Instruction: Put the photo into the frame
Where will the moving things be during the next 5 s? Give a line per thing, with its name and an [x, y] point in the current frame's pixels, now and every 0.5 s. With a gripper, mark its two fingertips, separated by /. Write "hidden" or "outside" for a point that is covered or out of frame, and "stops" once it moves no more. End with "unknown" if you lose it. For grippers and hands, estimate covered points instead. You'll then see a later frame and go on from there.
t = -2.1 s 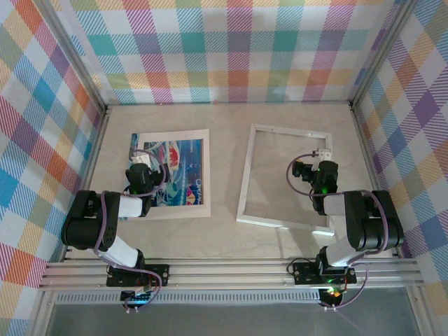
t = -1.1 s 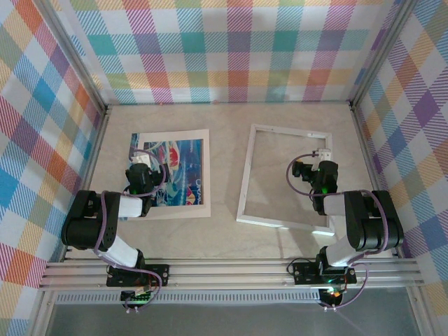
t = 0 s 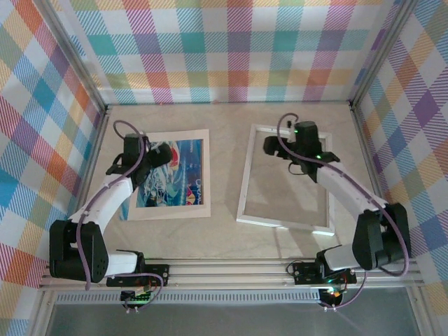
cream mat board: [171, 174] [172, 173] [172, 172] [173, 170] [173, 169] [174, 167] [174, 167] [173, 165] [174, 166] [178, 165] [178, 166]
robot's left gripper: [144, 160]/[166, 151] [152, 201]/[172, 189] [159, 203]/[178, 191] [161, 201]/[179, 189] [161, 199]/[180, 188] [162, 198]/[180, 186] [162, 198]/[180, 186] [162, 197]/[181, 185] [160, 199]/[179, 187] [160, 177]/[179, 164] [176, 188]/[194, 176]
robot's right gripper: [267, 143]/[286, 146] [216, 183]/[228, 184] [199, 197]/[210, 198] [198, 197]/[210, 198] [196, 196]/[209, 197] [191, 193]/[203, 195] [190, 174]/[201, 177] [193, 177]/[200, 180] [198, 172]/[198, 172] [222, 170]/[223, 170] [242, 193]/[242, 193]

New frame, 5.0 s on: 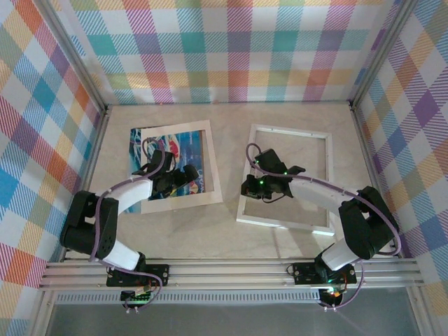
clear plastic sheet: [287, 178] [287, 178] [287, 178] [287, 178] [287, 178] [287, 178] [287, 178] [287, 178] [284, 171] [302, 128] [326, 96]
robot's left gripper: [176, 188]/[194, 176] [176, 188]/[195, 178] [177, 186]/[196, 177] [177, 186]/[196, 177] [177, 188]/[197, 179] [183, 190]/[203, 182] [183, 191]/[204, 183] [183, 191]/[204, 184] [181, 189]/[203, 182] [196, 163]/[219, 159] [231, 166]/[251, 167]
robot's right gripper: [242, 193]/[242, 193] [236, 186]/[248, 189] [230, 170]/[242, 173] [238, 173]/[240, 173] [253, 185]/[254, 185] [256, 195]/[264, 199] [256, 175]/[275, 179] [248, 178]/[259, 181] [252, 172]/[253, 173] [293, 116]/[294, 116] [325, 97]/[325, 97]

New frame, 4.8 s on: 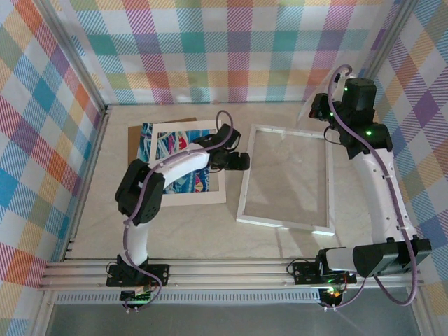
white picture frame: [288, 178] [288, 178] [284, 178] [278, 177] [275, 175] [272, 173] [269, 171] stops
clear plastic sheet: [325, 99] [328, 92] [323, 90] [312, 90] [300, 95] [288, 103] [277, 112] [273, 130] [269, 147] [263, 158] [246, 142]
robot's left gripper: [224, 164]/[244, 164] [238, 173]/[255, 175] [239, 173]/[248, 174] [234, 174]/[239, 174] [229, 173]/[235, 172] [208, 166]/[224, 163] [170, 174]/[190, 167] [173, 174]/[193, 165] [178, 175]/[199, 165] [182, 178]/[202, 168] [170, 169]/[189, 157]
robot's right gripper: [317, 99]/[318, 99] [327, 96]/[328, 96] [325, 97]/[326, 97] [309, 99]/[310, 99] [300, 94]/[300, 94] [289, 91]/[289, 91] [278, 120]/[278, 120] [284, 149]/[284, 150] [287, 162]/[288, 163] [286, 165]/[287, 165] [268, 133]/[269, 133]

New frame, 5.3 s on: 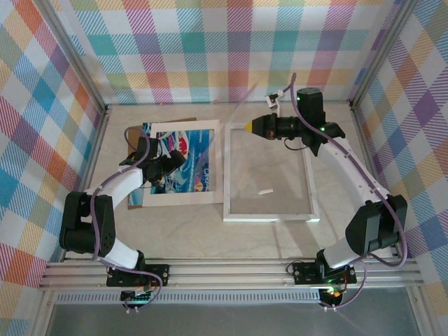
clear plastic sheet: [236, 133] [250, 153] [260, 164] [266, 168] stops
robot's left gripper: [163, 176]/[181, 161] [162, 174]/[179, 160] [163, 174]/[181, 160] [169, 177]/[186, 163] [171, 175]/[189, 161] [173, 174]/[190, 161] stops
robot's right gripper: [247, 128]/[247, 128] [256, 145]/[256, 145] [269, 158]/[270, 159] [279, 169]/[279, 169] [286, 163]/[287, 163] [287, 158]/[287, 158] [292, 156]/[292, 156] [290, 156]/[291, 156] [288, 152]/[288, 152] [285, 152]/[290, 154] [292, 154]/[310, 160]

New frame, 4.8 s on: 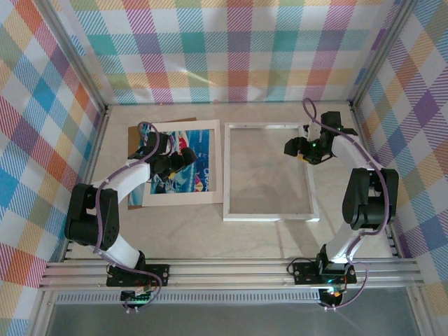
white picture frame: [268, 171] [268, 171] [270, 170] [272, 170] [273, 169] [273, 169] [273, 169] [275, 169] stops
clear plastic sheet: [268, 167] [268, 170] [270, 170] [272, 170] [273, 169] [273, 169] [273, 169] [275, 169] stops
robot's left gripper: [175, 172]/[194, 160] [180, 173]/[198, 161] [201, 181]/[219, 171] [222, 186]/[242, 178] [226, 181]/[245, 173] [166, 177]/[184, 164] [151, 193]/[167, 177] stops
robot's right gripper: [285, 152]/[298, 158] [306, 152]/[330, 159] [307, 147]/[330, 155] [302, 145]/[325, 155] [283, 146]/[301, 153] [234, 160]/[243, 161] [215, 173]/[224, 173] [219, 175]/[229, 174] [214, 184]/[225, 183] [214, 201]/[229, 200] [209, 201]/[223, 201]

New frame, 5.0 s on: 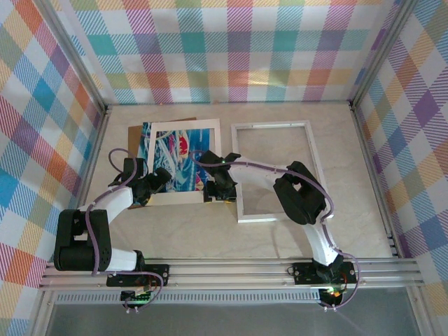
cream mat board: [184, 162] [183, 162] [181, 160] [180, 160] [180, 160] [180, 160] [179, 159] [178, 158] [176, 157] [180, 153] [195, 144]
robot's left gripper: [151, 194]/[167, 178] [151, 194]/[167, 178] [152, 194]/[168, 178] [152, 194]/[168, 178] [152, 194]/[168, 178] [152, 194]/[168, 178] [152, 194]/[168, 178] [152, 194]/[167, 178] [152, 194]/[167, 178] [154, 190]/[169, 173] [158, 174]/[175, 159]
robot's right gripper: [209, 201]/[223, 201] [209, 198]/[223, 199] [207, 192]/[221, 193] [209, 186]/[221, 190] [209, 188]/[223, 193] [209, 187]/[222, 191] [211, 186]/[222, 191] [209, 183]/[218, 187] [210, 182]/[215, 184] [215, 177]/[216, 178] [236, 173]/[236, 173]

